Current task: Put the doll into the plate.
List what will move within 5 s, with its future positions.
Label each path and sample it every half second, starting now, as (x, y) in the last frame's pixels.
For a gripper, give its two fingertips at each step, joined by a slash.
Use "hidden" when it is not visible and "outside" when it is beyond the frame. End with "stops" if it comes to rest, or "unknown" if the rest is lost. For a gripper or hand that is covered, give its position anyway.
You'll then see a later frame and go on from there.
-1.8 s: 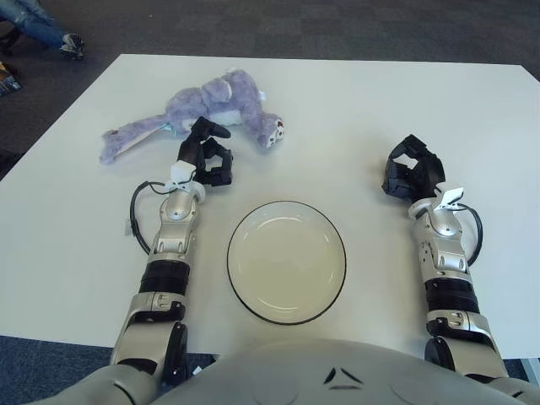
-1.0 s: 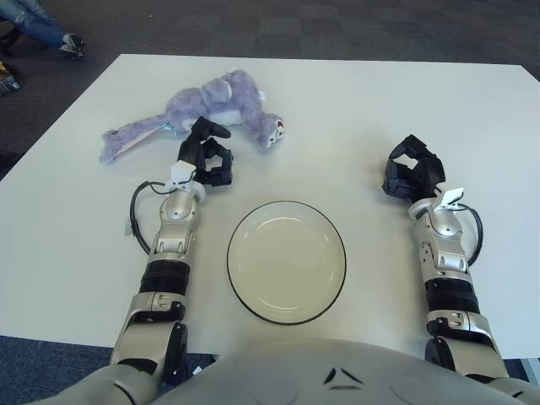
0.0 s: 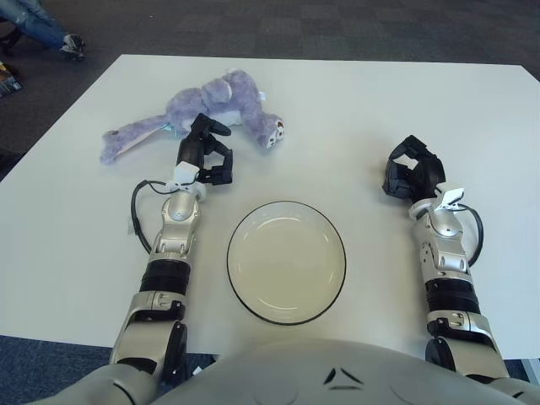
left gripper: (230, 149)/(231, 133) (226, 146)/(224, 127) (221, 142)/(217, 120) (214, 137)/(204, 112) (206, 134)/(191, 101) (201, 141)/(182, 84) (200, 143)/(179, 75) (201, 143)/(183, 72) (203, 140)/(187, 67) (208, 138)/(193, 65) (216, 135)/(202, 65)

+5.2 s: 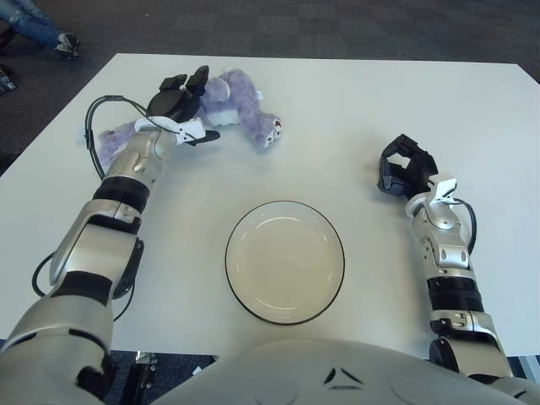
purple plush bunny: (209, 111) (208, 110) (207, 110) (204, 110) (202, 111) (197, 111) (195, 112) (196, 114) (197, 115) (200, 116) (210, 119)
left gripper: (220, 134)/(207, 66) (221, 135)/(210, 68) (219, 137)/(211, 70) (214, 138)/(207, 76) (208, 140)/(200, 87) (203, 139)/(192, 94) (200, 138)/(189, 94) (201, 138)/(192, 95) (201, 138)/(194, 95) (201, 139)/(198, 95) (210, 140)/(210, 95)
right gripper: (382, 157)/(383, 154) (381, 158)/(381, 155) (379, 159)/(379, 156) (378, 161)/(377, 158) (377, 164)/(376, 161) (375, 165)/(375, 163) stops

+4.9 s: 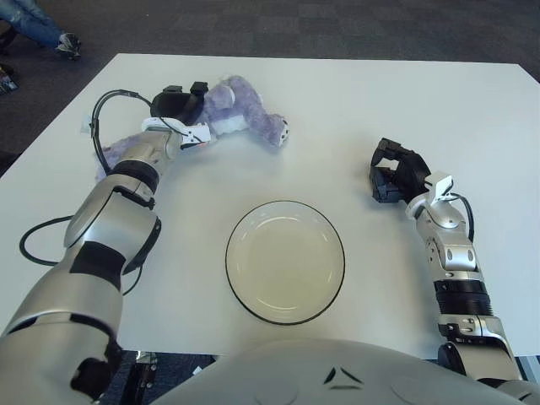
purple plush bunny: (207, 118) (225, 123) (241, 129) (254, 138) (266, 148) (272, 152) (273, 151) (271, 145) (267, 137) (268, 132) (269, 129)
left gripper: (207, 139)/(206, 94) (222, 141)/(226, 96) (237, 143)/(244, 98) (246, 150)/(258, 105) (256, 157)/(271, 112) (262, 159)/(278, 115) (263, 159)/(280, 115) (262, 156)/(277, 111) (260, 150)/(273, 105) (261, 145)/(274, 100) (260, 142)/(275, 96)
right gripper: (372, 167)/(372, 164) (368, 160)/(369, 157) (362, 153)/(365, 150) (351, 148)/(356, 143) (340, 142)/(348, 135) (333, 142)/(342, 129) (328, 151)/(334, 127) (330, 154)/(332, 128) (333, 153)/(333, 126) (335, 152)/(336, 122) (340, 152)/(341, 123)

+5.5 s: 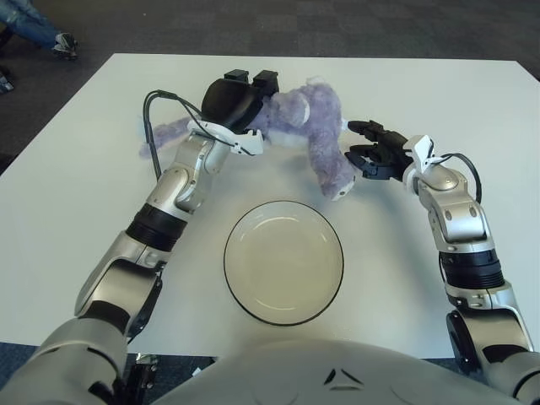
purple plush bunny: (271, 127) (266, 127) (264, 144) (266, 159) (269, 173) (273, 185) (277, 194) (282, 200) (285, 207) (284, 213) (285, 216)
left gripper: (259, 139)/(277, 93) (256, 140)/(269, 91) (249, 153)/(264, 102) (245, 165)/(261, 113) (241, 177)/(258, 123) (239, 187)/(258, 132) (240, 194)/(262, 138) (243, 200)/(266, 142) (246, 206)/(270, 151) (246, 213)/(273, 160) (247, 218)/(274, 164)
right gripper: (344, 153)/(347, 125) (345, 154)/(346, 124) (353, 152)/(356, 125) (358, 150)/(362, 125) (363, 147)/(367, 124) (366, 144)/(371, 122) (368, 141)/(374, 120) (369, 140)/(377, 118) stops

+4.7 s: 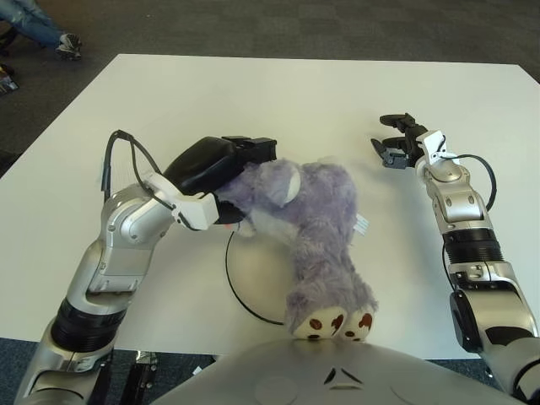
purple plush bunny: (283, 216) (285, 217) (287, 216) (288, 210) (288, 214) (289, 219) (284, 233) stops
left gripper: (246, 216)/(273, 164) (247, 219)/(274, 165) (251, 220)/(274, 164) (256, 221)/(276, 162) (261, 220)/(283, 159) (260, 222)/(283, 159) (256, 220)/(285, 159) (251, 213)/(280, 137) (230, 192)/(253, 108) (218, 142)/(223, 75) (214, 103)/(210, 61)

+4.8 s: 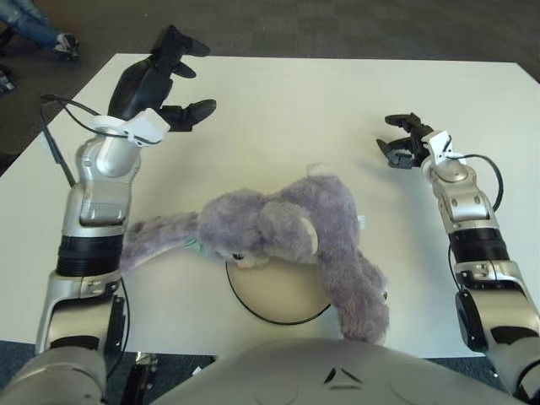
purple plush bunny: (283, 235) (283, 235) (283, 235) (283, 236) (289, 237) (296, 238) (298, 239) stops
cream plate with dark rim: (285, 262) (285, 262) (285, 262) (286, 262) (289, 261) (296, 260) stops
left gripper: (216, 103)/(210, 51) (211, 103)/(210, 76) (207, 104)/(210, 97) (209, 109)/(213, 106) (214, 115)/(220, 112) (218, 117)/(225, 114) (217, 118)/(226, 116) (215, 120)/(225, 120) stops
right gripper: (376, 139)/(385, 119) (383, 139)/(389, 123) (390, 139)/(393, 126) (392, 141)/(395, 129) (394, 140)/(396, 135) (397, 141)/(399, 138) (398, 144)/(401, 140) (400, 146)/(403, 141) stops

